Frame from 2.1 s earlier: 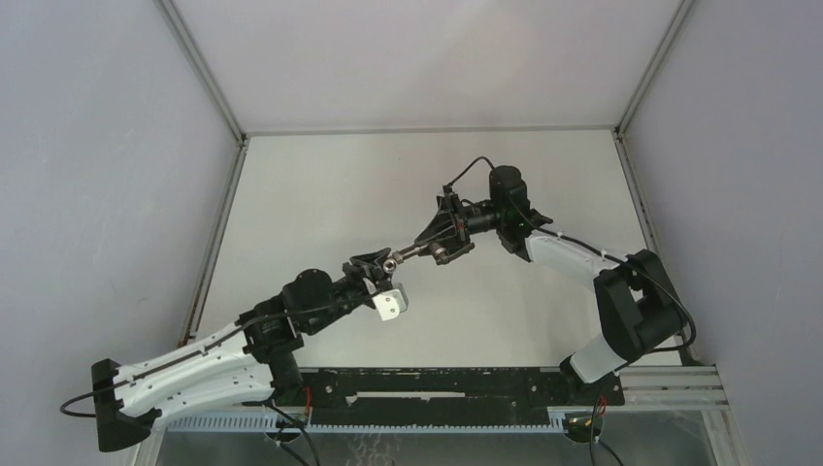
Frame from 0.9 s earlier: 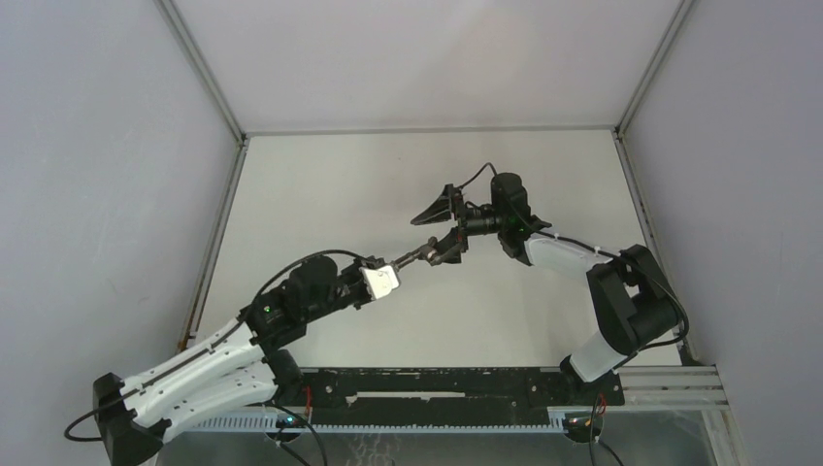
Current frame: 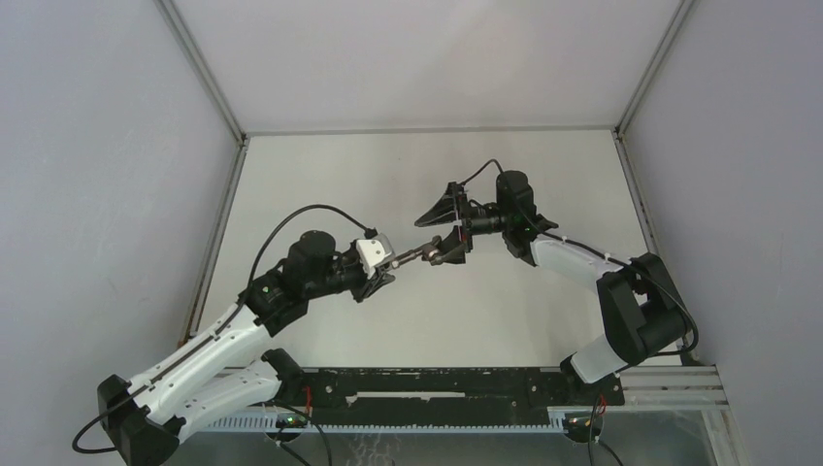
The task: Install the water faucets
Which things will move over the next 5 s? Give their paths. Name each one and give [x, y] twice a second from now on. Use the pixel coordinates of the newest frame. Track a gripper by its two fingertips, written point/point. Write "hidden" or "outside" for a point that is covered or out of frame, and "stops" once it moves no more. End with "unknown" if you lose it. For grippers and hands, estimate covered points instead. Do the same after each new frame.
robot's right gripper: [415, 225]/[421, 256] [419, 234]/[427, 264] [431, 230]/[438, 261] [467, 234]/[470, 248] [475, 273]/[485, 239] [440, 273]/[446, 234] [438, 264]/[438, 255] [430, 253]/[429, 252] [430, 242]/[432, 259] [448, 248]/[454, 262] [457, 270]/[462, 240]

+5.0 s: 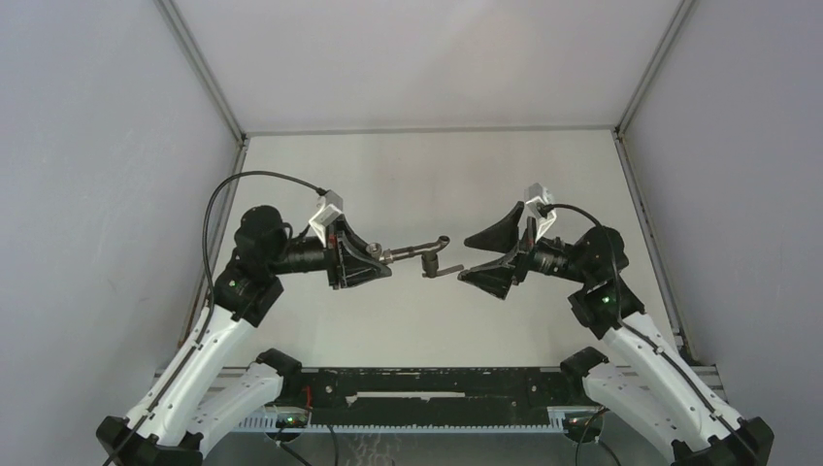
dark metal faucet with lever: [426, 257] [426, 257] [425, 255] [424, 253] [424, 246] [420, 237] [420, 236] [423, 240] [428, 255] stops
robot's right gripper: [458, 271]/[463, 241] [430, 268]/[428, 246] [431, 278]/[425, 263] [434, 290]/[426, 278] [437, 286]/[426, 272] [418, 253]/[416, 253] [411, 235]/[412, 244] [426, 249]/[432, 254] [459, 280]/[464, 251] [431, 281]/[432, 243] [421, 269]/[420, 262]

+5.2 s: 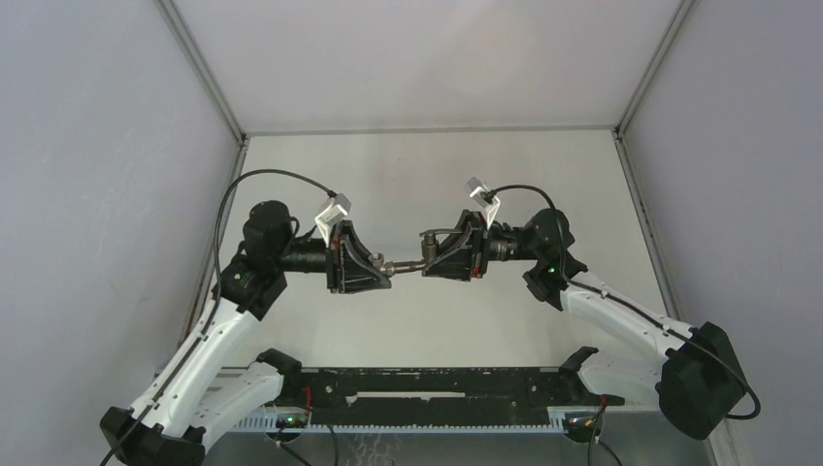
dark metal faucet with lever: [424, 254] [411, 244] [415, 240] [421, 239] [423, 242] [423, 246] [423, 260] [425, 274] [426, 275] [428, 255] [430, 239]
silver tee pipe fitting: [378, 265] [368, 264] [373, 257] [378, 250] [381, 248] [379, 251] [375, 257] [375, 263] [378, 261] [382, 243] [384, 228]
robot's left gripper: [392, 274]/[391, 281] [383, 267]/[384, 277] [385, 262]/[387, 271] [392, 259]/[393, 264] [392, 261]/[393, 264] [391, 265]/[392, 268] [387, 269]/[388, 274] [385, 275]/[384, 284] [392, 267]/[392, 273] [392, 255]/[394, 257] [396, 240]/[399, 236]
robot's right gripper: [421, 270]/[420, 264] [412, 262]/[412, 270] [446, 252]/[448, 260] [464, 289]/[478, 241] [431, 272]/[444, 227] [419, 254]/[425, 233] [421, 265]/[422, 250] [430, 284]/[428, 280] [446, 253]/[445, 251] [462, 279]/[479, 239] [429, 280]/[450, 245]

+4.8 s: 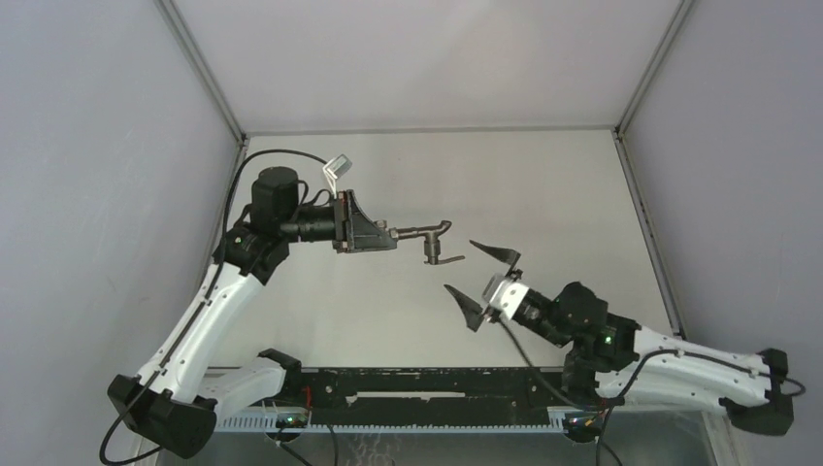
dark metal faucet with lever: [430, 241] [431, 237] [431, 237] [429, 245] [425, 261] [419, 265] [413, 258] [417, 241] [424, 229] [425, 242] [422, 250]
silver tee pipe fitting: [383, 230] [384, 225] [385, 227] [382, 235] [376, 255] [370, 269] [365, 268] [371, 250] [381, 233] [383, 241] [381, 247]
robot's left gripper: [393, 244]/[396, 243] [397, 239]/[400, 236] [396, 243]/[399, 240] [394, 247]/[397, 246] [386, 265]/[389, 268] [378, 278]/[379, 287] [376, 274]/[377, 285] [379, 262]/[381, 271] [390, 242]/[394, 244] [390, 254]/[394, 255] [388, 258]/[392, 258]
robot's right gripper: [444, 284]/[466, 243] [421, 266]/[437, 242] [430, 240]/[437, 233] [427, 250]/[433, 241] [423, 272]/[425, 256] [413, 271]/[412, 263] [410, 257]/[410, 259] [444, 233]/[452, 236] [439, 272]/[464, 229] [418, 260]/[430, 238] [419, 251]/[423, 243]

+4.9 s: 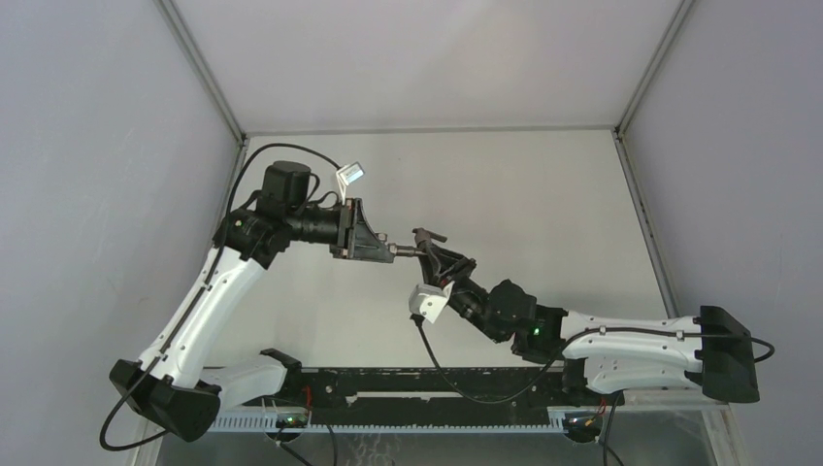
dark metal faucet with lever: [422, 246] [421, 260] [418, 272] [417, 267] [422, 247] [425, 243] [425, 245] [423, 248] [421, 251] [420, 257] [422, 261]
silver tee pipe fitting: [382, 245] [379, 253] [374, 258] [373, 253] [377, 234] [380, 228] [379, 230] [377, 242] [377, 249] [379, 235] [385, 231]
robot's left gripper: [389, 257]/[393, 258] [384, 261]/[387, 264] [385, 263]/[387, 270] [379, 254]/[383, 262] [385, 237]/[389, 240] [389, 240]/[393, 238] [388, 243]/[393, 241] [383, 258]/[388, 258] [383, 269]/[385, 272] [384, 246]/[389, 248] [388, 240]/[395, 241]
robot's right gripper: [421, 250]/[425, 242] [417, 257]/[420, 247] [419, 268]/[418, 265] [422, 249]/[422, 256] [444, 238]/[465, 216] [417, 290]/[434, 249] [421, 252]/[428, 240] [423, 251]/[427, 238] [425, 262]/[427, 248] [418, 270]/[423, 256] [421, 270]/[426, 256]

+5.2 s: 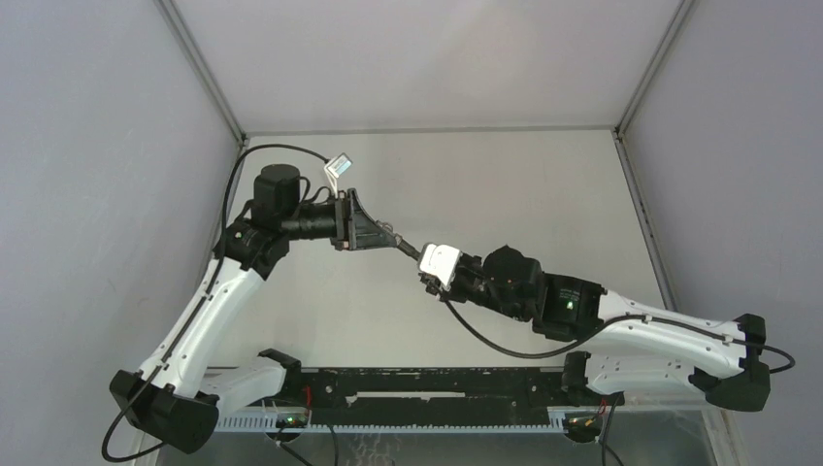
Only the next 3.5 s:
dark metal faucet with lever: [423, 261] [423, 264] [423, 261] [423, 253] [458, 253] [500, 231] [511, 225] [511, 225]
silver tee pipe fitting: [387, 232] [387, 234] [387, 233] [387, 227] [428, 224] [475, 205] [479, 214] [476, 220]
robot's left gripper: [387, 240]/[396, 240] [391, 240]/[398, 237] [393, 242]/[397, 239] [391, 235]/[396, 233] [423, 236]/[428, 235] [486, 208]/[491, 207] [476, 209]/[500, 206] [390, 160]/[427, 162]
robot's right gripper: [420, 272]/[425, 258] [418, 273]/[422, 260] [419, 271]/[422, 260] [408, 289]/[425, 247] [473, 194]/[509, 182] [525, 204]/[558, 212] [543, 217]/[577, 232] [551, 219]/[586, 238]

